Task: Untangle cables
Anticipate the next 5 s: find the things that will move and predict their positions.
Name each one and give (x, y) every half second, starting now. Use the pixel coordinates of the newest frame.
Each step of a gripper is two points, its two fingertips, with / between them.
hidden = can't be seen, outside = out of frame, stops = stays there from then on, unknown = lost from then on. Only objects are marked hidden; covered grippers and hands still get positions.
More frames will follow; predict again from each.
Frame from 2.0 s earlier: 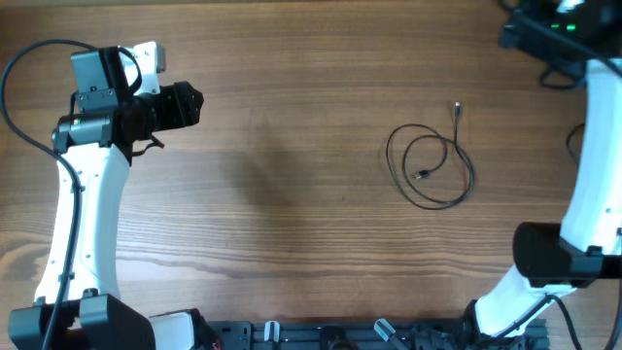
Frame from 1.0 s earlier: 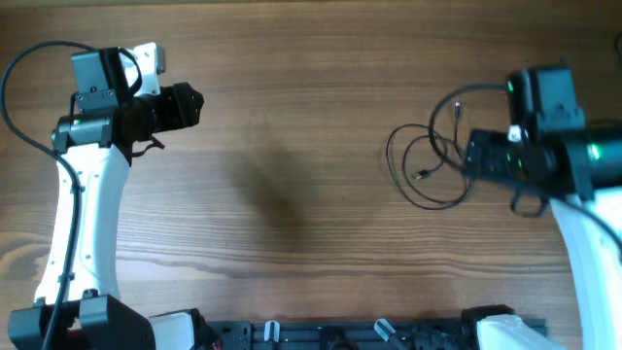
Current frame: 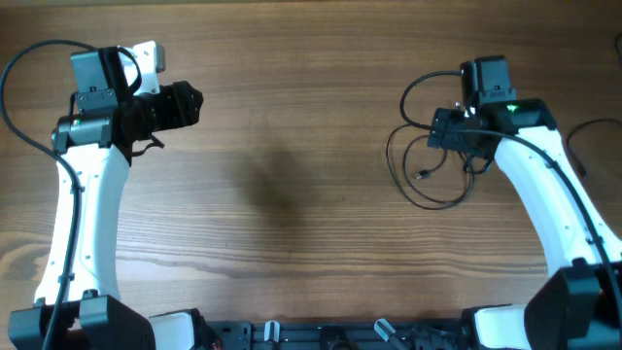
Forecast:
black USB cable: (431, 164) (431, 164) (431, 164) (431, 164) (431, 164) (431, 164) (420, 161) (409, 156) (409, 142) (435, 121) (481, 132)
robot's left gripper: (173, 102)/(201, 97) (173, 101)/(201, 97) (196, 99)/(222, 102) (232, 104)/(255, 111) (251, 111)/(274, 119) (257, 114)/(279, 125) (258, 115)/(280, 127) stops
robot's right gripper: (443, 133)/(493, 143) (455, 144)/(503, 153) (441, 166)/(486, 179) (439, 170)/(483, 183) (438, 168)/(482, 180) (432, 162)/(474, 174) (436, 162)/(462, 169) (427, 170)/(428, 170) (431, 137)/(431, 137) (455, 103)/(456, 103) (526, 90)/(526, 90)

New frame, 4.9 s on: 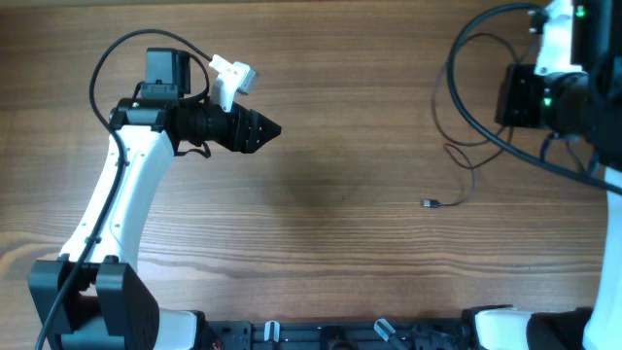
black USB cable: (471, 121) (521, 176) (571, 231) (601, 264) (605, 256) (609, 238) stops
robot's left gripper: (258, 119)/(279, 130) (258, 119)/(279, 130) (258, 123)/(279, 134) (258, 124)/(279, 134) (258, 124)/(279, 134) (258, 121)/(279, 132) (258, 118)/(279, 129) (258, 115)/(279, 126) (226, 97)/(255, 108) (186, 96)/(224, 102) (169, 99)/(208, 99)
robot's right gripper: (508, 90)/(509, 90) outside outside outside outside outside outside outside outside (581, 94)/(612, 116) (506, 77)/(548, 89)

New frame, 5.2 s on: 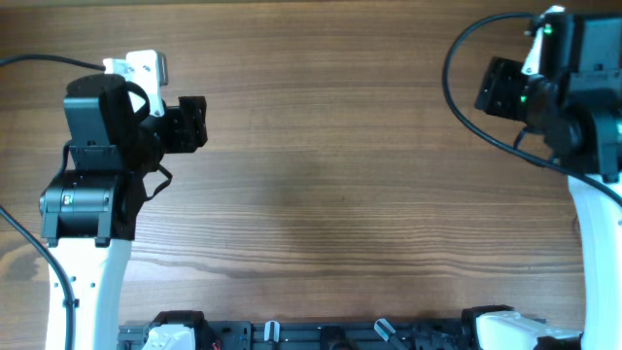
robot's left gripper: (165, 102)/(203, 100) (177, 76)/(218, 75) (206, 71)/(243, 72) (212, 75)/(257, 77) (209, 77)/(259, 79) (207, 77)/(258, 79) (207, 77)/(257, 79) (207, 82)/(257, 84) (198, 88)/(250, 88) (181, 149)/(234, 148) (179, 183)/(229, 182)
robot's right gripper: (483, 79)/(525, 86) (435, 75)/(478, 75) (391, 80)/(431, 78) (374, 85)/(425, 82) stops

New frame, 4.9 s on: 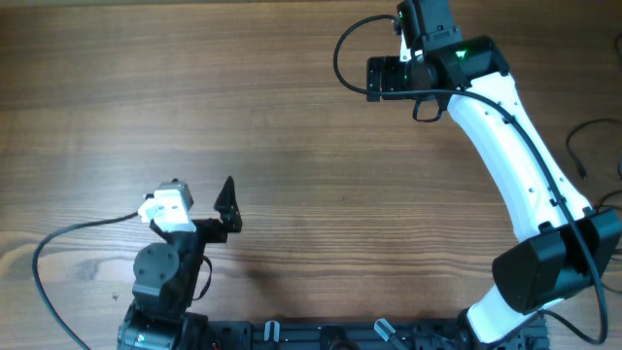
robot's left gripper: (179, 180)/(229, 178) (181, 192)/(229, 190) (175, 194)/(222, 189) (143, 186)/(192, 174) (146, 188)/(194, 176) (149, 191)/(197, 179) (146, 189)/(200, 182) stops

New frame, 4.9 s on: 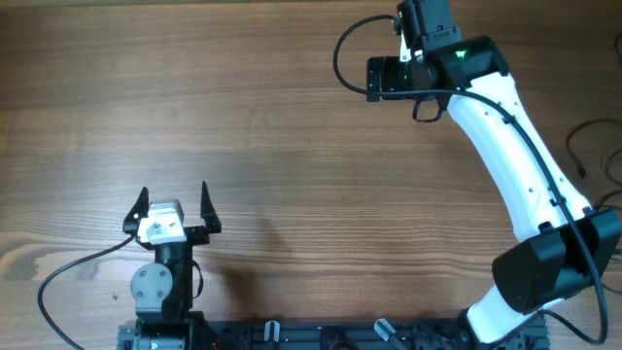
robot's right gripper: (373, 83)/(424, 80) (374, 76)/(425, 73) (404, 94)/(457, 93) (426, 136)/(480, 132) (442, 164)/(494, 163) (451, 170)/(505, 167) (454, 173)/(509, 170) (453, 174)/(508, 169) (456, 173)/(511, 169) (448, 180)/(499, 175) (447, 181)/(501, 174)

